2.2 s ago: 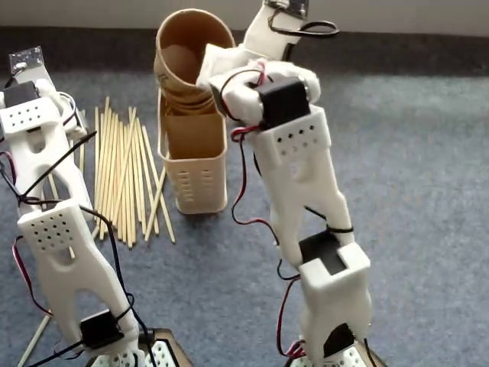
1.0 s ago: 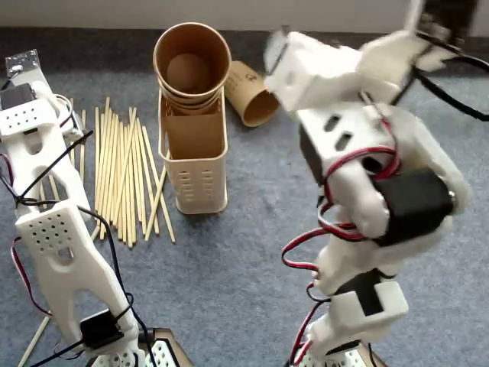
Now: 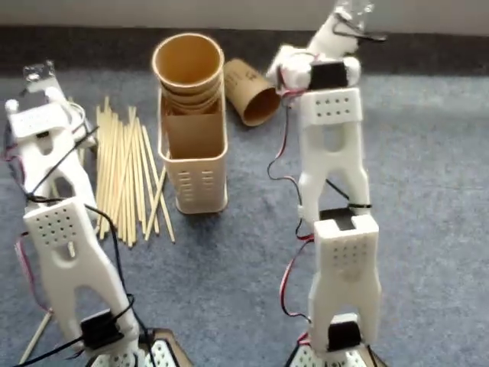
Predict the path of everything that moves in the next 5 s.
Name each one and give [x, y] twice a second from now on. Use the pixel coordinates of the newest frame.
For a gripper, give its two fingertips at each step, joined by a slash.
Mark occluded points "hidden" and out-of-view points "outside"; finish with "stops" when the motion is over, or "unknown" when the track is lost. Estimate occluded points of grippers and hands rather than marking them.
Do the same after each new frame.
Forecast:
left gripper: [70, 159]/[84, 157] [71, 159]/[85, 157] [70, 156]/[85, 154] [66, 149]/[82, 147] [61, 141]/[79, 140] [64, 145]/[82, 144] [67, 149]/[85, 148] [69, 151]/[87, 151] [69, 151]/[87, 151] [67, 148]/[86, 147] [58, 133]/[76, 131]
right gripper: [296, 99]/[284, 92] [286, 104]/[274, 98] [293, 121]/[284, 117] [325, 156]/[324, 152] [358, 191]/[365, 188] [336, 163]/[343, 161] [315, 135]/[322, 134] [297, 113]/[303, 112] [292, 112]/[299, 111] [304, 107]/[310, 106] [335, 99]/[341, 99]

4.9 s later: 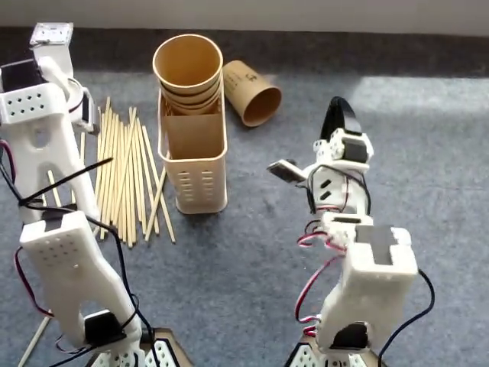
beige plastic utensil holder: [194, 151] [194, 151] [194, 151] [219, 144] [199, 149] stops
brown paper cup: [189, 70] [189, 70] [189, 70] [238, 70] [199, 69] [196, 69] [197, 71] stops
stack of brown paper cups: [191, 87] [191, 87] [191, 87] [232, 87] [199, 86] stops
wooden chopstick: [159, 191] [159, 191] [159, 191] [160, 183] [160, 183] [142, 170] [156, 180] [167, 187] stops
left gripper: [64, 141]/[83, 141] [58, 124]/[75, 122] [118, 119]/[134, 119] [151, 136]/[168, 139] [142, 154]/[154, 157] [95, 136]/[104, 136] [116, 125]/[125, 125] [127, 114]/[136, 114] [94, 117]/[106, 119] [70, 161]/[92, 167] [91, 163]/[110, 171]
right gripper: [333, 98]/[340, 97] [338, 150]/[345, 148] [359, 226]/[367, 224] [356, 228]/[364, 226] [342, 229]/[350, 227] [333, 223]/[341, 222] [333, 226]/[341, 224] [333, 229]/[340, 228] [332, 234]/[339, 232] [331, 235]/[339, 234] [330, 239]/[338, 237]

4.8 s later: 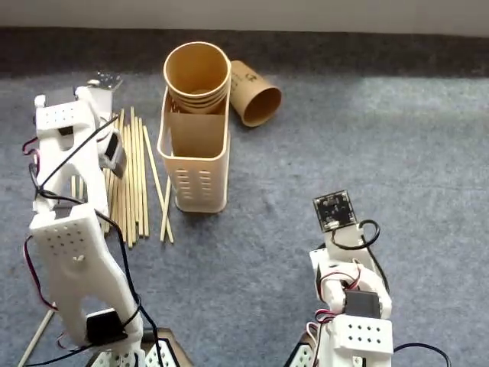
wooden chopstick: [103, 162] [103, 160] [104, 145] [134, 86] [166, 45] [203, 80] [212, 119] [213, 126] stops
wooden chopstick: [167, 187] [168, 187] [170, 187] [167, 218] [166, 243] [179, 245] stops
wooden chopstick: [59, 297] [57, 297] [44, 297] stops
wooden chopstick: [118, 166] [118, 164] [118, 153] stops
left gripper: [89, 167]/[110, 174] [95, 157]/[109, 164] [99, 144]/[105, 147] [130, 84]/[137, 86] [162, 43]/[169, 45] [199, 76]/[206, 78] [76, 83]/[90, 83] [61, 145]/[77, 147] [84, 183]/[102, 188] [135, 135]/[154, 140] [159, 153]/[176, 159]

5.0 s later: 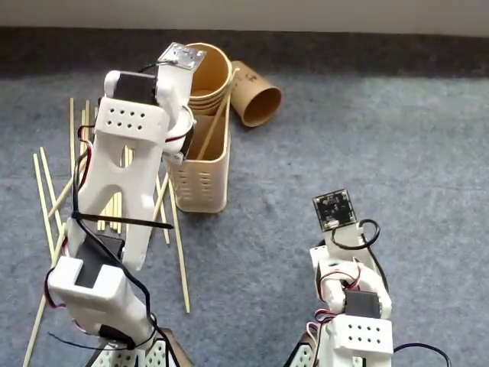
beige plastic utensil holder: [196, 151] [206, 173] [228, 196] [228, 186] [222, 168] [216, 150] [213, 150] [209, 151] stops
brown paper cup: [199, 75] [208, 98] [274, 149] [270, 136] [245, 105] [221, 73] [218, 73] [210, 75] stops
stack of brown paper cups: [199, 89] [207, 112] [263, 156] [260, 144] [240, 116] [219, 88] [217, 88] [211, 89] stops
wooden chopstick: [213, 128] [221, 149] [259, 195] [257, 182] [244, 154] [231, 126] [231, 126] [227, 125] stops
left gripper: [159, 153]/[176, 159] [170, 182]/[181, 186] [204, 200]/[212, 205] [204, 187]/[212, 191] [194, 167]/[202, 171] [183, 147]/[193, 150] [174, 149]/[188, 152] [167, 149]/[183, 153] [73, 103]/[93, 103] outside [14, 183]/[29, 177]
right gripper: [330, 236]/[338, 234] [326, 233]/[334, 231] [325, 232]/[333, 231] [325, 232]/[333, 231] [325, 232]/[333, 231] [325, 232]/[333, 231] [325, 232]/[333, 231] [325, 232]/[333, 231] [327, 232]/[335, 231] [336, 147]/[329, 142] [359, 116]/[350, 110]

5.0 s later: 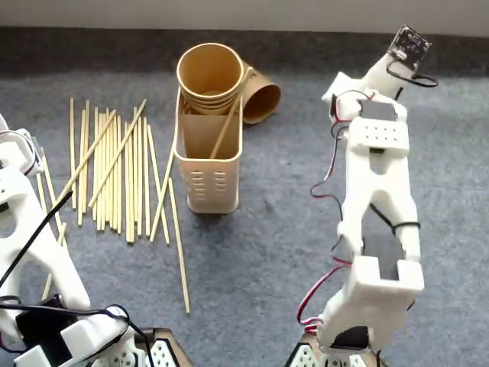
beige plastic utensil holder: [209, 151] [209, 151] [209, 151] [209, 151] [188, 151] [135, 151] [132, 153] [134, 153] [136, 153] [141, 153] [146, 154]
brown paper cup: [210, 75] [210, 75] [210, 75] [210, 75] [164, 91] [50, 132] [31, 139] [32, 140] [32, 141] [33, 143] [33, 145]
stack of brown paper cups: [211, 89] [211, 89] [211, 89] [211, 89] [168, 103] [62, 136] [45, 141] [46, 141] [46, 142] [47, 144] [47, 146]
wooden chopstick: [227, 125] [227, 125] [227, 125] [227, 125] [185, 141] [82, 183] [61, 200] [61, 202] stops
left gripper: [14, 183]/[29, 177] [19, 187]/[34, 180] [28, 190]/[42, 184] [34, 190]/[47, 185] [35, 190]/[49, 186] [39, 192]/[53, 188] [18, 189]/[31, 184] [19, 189]/[33, 183] [33, 182]/[47, 177] [68, 142]/[81, 140] [102, 103]/[116, 103]
right gripper: [359, 116]/[350, 110] [350, 106]/[341, 98] [348, 104]/[337, 98] [324, 109]/[308, 109] [278, 114]/[259, 117] [277, 118]/[258, 121] [279, 113]/[261, 116] [266, 106]/[248, 106] [264, 103]/[246, 101] [326, 120]/[308, 120] [388, 138]/[370, 138]

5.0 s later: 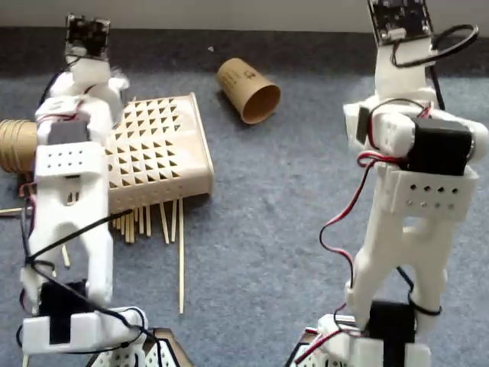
brown paper cup: [249, 91] [255, 91] [284, 90] [301, 84] [287, 88] [272, 91] [264, 93] [263, 93] [260, 94] stops
left gripper: [102, 103]/[116, 103] [184, 102]/[197, 104] [232, 121]/[244, 125] [176, 114]/[188, 116] [68, 98]/[80, 94] [42, 127]/[53, 123] [105, 218]/[115, 219] [115, 269]/[122, 271] stops
right gripper: [388, 138]/[370, 138] [357, 223]/[347, 223] [330, 220]/[322, 222] [330, 219]/[322, 220] [330, 227]/[322, 228] [330, 243]/[322, 246] [330, 255]/[322, 258] stops

